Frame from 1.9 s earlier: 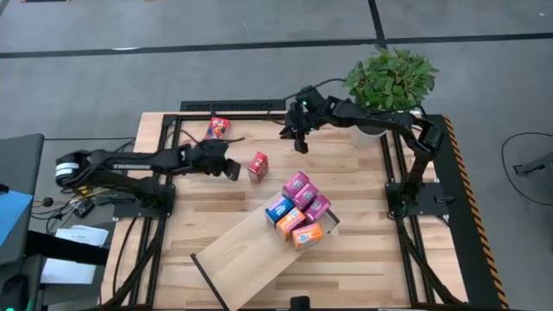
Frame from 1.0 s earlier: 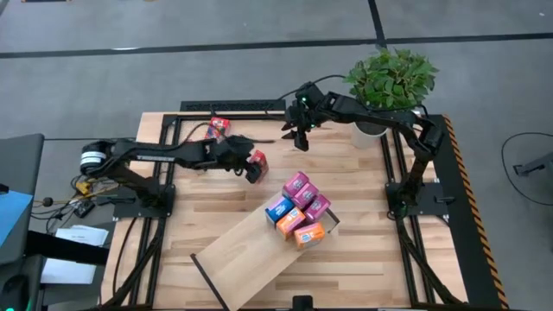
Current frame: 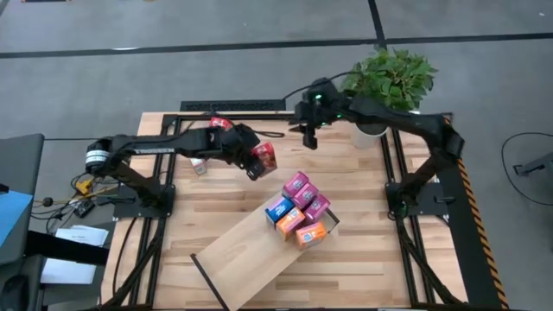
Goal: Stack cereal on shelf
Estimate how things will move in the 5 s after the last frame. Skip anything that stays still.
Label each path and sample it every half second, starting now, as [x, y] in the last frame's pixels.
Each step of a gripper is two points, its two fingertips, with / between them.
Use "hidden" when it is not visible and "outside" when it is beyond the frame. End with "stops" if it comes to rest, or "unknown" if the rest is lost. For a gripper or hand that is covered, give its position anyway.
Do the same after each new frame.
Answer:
red cereal box: [264, 160] [250, 154] [233, 169] [232, 195] [244, 216] [249, 224] [249, 223] [250, 222] [248, 228] [252, 238] [258, 247]
robot's left gripper: [258, 157]/[260, 161] [244, 151]/[246, 156] [221, 160]/[221, 165] [222, 189]/[221, 195] [239, 215]/[240, 221] [240, 219]/[242, 225] [241, 217]/[242, 223] [241, 217]/[242, 223] [242, 217]/[244, 223] [244, 238]/[246, 244] [250, 244]/[252, 251]
robot's right gripper: [288, 131]/[288, 125] [308, 148]/[307, 140] [331, 218]/[330, 215] [324, 248]/[324, 247] [323, 241]/[323, 238] [320, 241]/[320, 239] [324, 231]/[324, 229] [317, 228]/[317, 227] [324, 233]/[324, 233] [324, 235]/[325, 233] [326, 238]/[326, 235]

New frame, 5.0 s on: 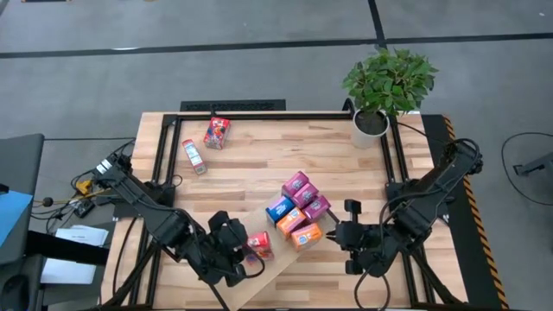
robot's left gripper: [250, 244]/[252, 251] [257, 242]/[260, 252] [262, 236]/[267, 247] [267, 235]/[271, 247] [271, 241]/[273, 253] [250, 232]/[252, 243] [239, 232]/[239, 233] [246, 241]/[246, 241] [249, 236]/[249, 236] [259, 262]/[259, 262] [264, 273]/[264, 273]
robot's right gripper: [326, 238]/[326, 235] [329, 242]/[329, 236] [333, 245]/[333, 238] [334, 245]/[334, 237] [334, 246]/[334, 236] [333, 249]/[333, 240] [335, 251]/[335, 242] [335, 250]/[335, 242] [333, 248]/[333, 240] stops

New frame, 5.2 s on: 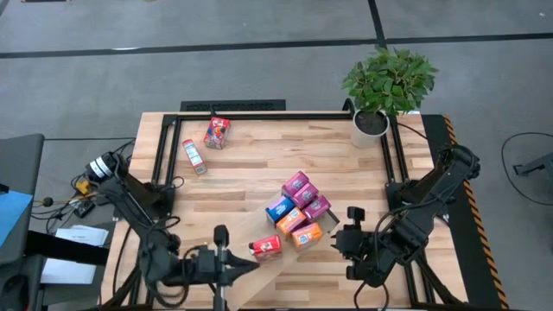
red cereal box: [266, 249] [266, 250] [270, 255] [272, 253] [274, 249] [283, 257] stops
orange cereal box: [306, 237] [306, 237] [306, 237] [306, 237] [309, 236] [321, 232] stops
robot's left gripper: [260, 265]/[260, 265] [265, 242]/[265, 242] [271, 241]/[271, 241] [255, 234]/[255, 234] [254, 244]/[254, 244] [250, 239]/[250, 239] [245, 233]/[245, 233] [245, 234]/[245, 234] [245, 236]/[245, 236] stops
robot's right gripper: [331, 246]/[332, 237] [331, 246]/[332, 237] [331, 245]/[332, 237] [331, 246]/[331, 238] [331, 246]/[332, 238] [333, 251]/[334, 242] [327, 253]/[327, 245] [321, 262]/[321, 254] [333, 241]/[335, 233] [321, 247]/[322, 239] [332, 250]/[334, 242]

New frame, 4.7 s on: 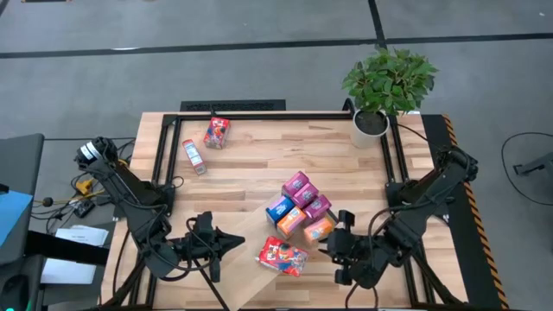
red cereal box: [283, 257] [283, 257] [282, 257] [281, 258] [281, 258] [281, 258] [285, 262] [317, 283] stops
orange cereal box: [318, 232] [318, 232] [313, 235] [308, 238] stops
robot's left gripper: [245, 240]/[245, 240] [245, 240]/[245, 240] [246, 249]/[246, 249] [235, 242]/[235, 242] [231, 242]/[231, 243] [233, 233]/[235, 241] [236, 236]/[238, 244] [236, 234]/[239, 242] [237, 232]/[239, 240] [237, 226]/[241, 236] [236, 225]/[240, 235]
robot's right gripper: [319, 251]/[319, 242] [336, 234]/[338, 227] [317, 230]/[320, 223] [326, 236]/[329, 228] [325, 287]/[325, 278] [301, 286]/[302, 278] [295, 276]/[296, 272] [297, 283]/[297, 279] [311, 295]/[312, 292] [334, 302]/[340, 289] [340, 293]/[348, 281]

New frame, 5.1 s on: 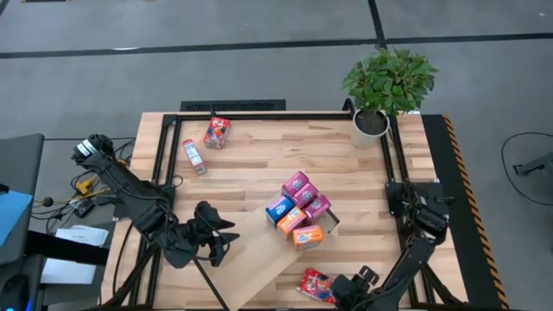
red cereal box: [319, 286] [322, 291] [317, 296] [311, 299] [311, 299] [311, 299] [311, 299] [310, 299] hidden [307, 292] [304, 295]
robot's right gripper: [340, 292]/[349, 280] [345, 294]/[353, 284] [342, 293]/[350, 282] outside outside/[305, 305] outside/[307, 290] outside/[307, 292] outside/[307, 293] outside/[309, 289] [308, 305]/[309, 290] [310, 303]/[311, 299]

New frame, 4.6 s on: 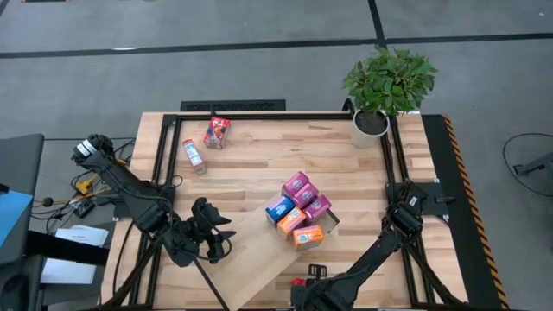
red cereal box: [307, 292] [303, 296] [299, 300] [286, 290] [279, 272] [273, 262] [265, 257] [263, 256] [261, 259] [253, 267] [254, 268]
robot's left gripper: [233, 222]/[236, 232] [233, 222]/[236, 232] [233, 222]/[237, 233] [235, 222]/[239, 232] [242, 228]/[244, 238] [244, 231]/[245, 241] [243, 234]/[245, 245] [251, 246]/[253, 256] [256, 245]/[257, 254] [256, 247]/[257, 256] [258, 250]/[258, 260]
robot's right gripper: [309, 304]/[310, 292] [310, 303]/[311, 301] outside [288, 305]/[289, 303] [273, 283]/[273, 282] [278, 283]/[278, 282] [266, 272]/[266, 271] [262, 265]/[263, 264] [253, 270]/[256, 266] [243, 278]/[247, 270] [245, 280]/[248, 273]

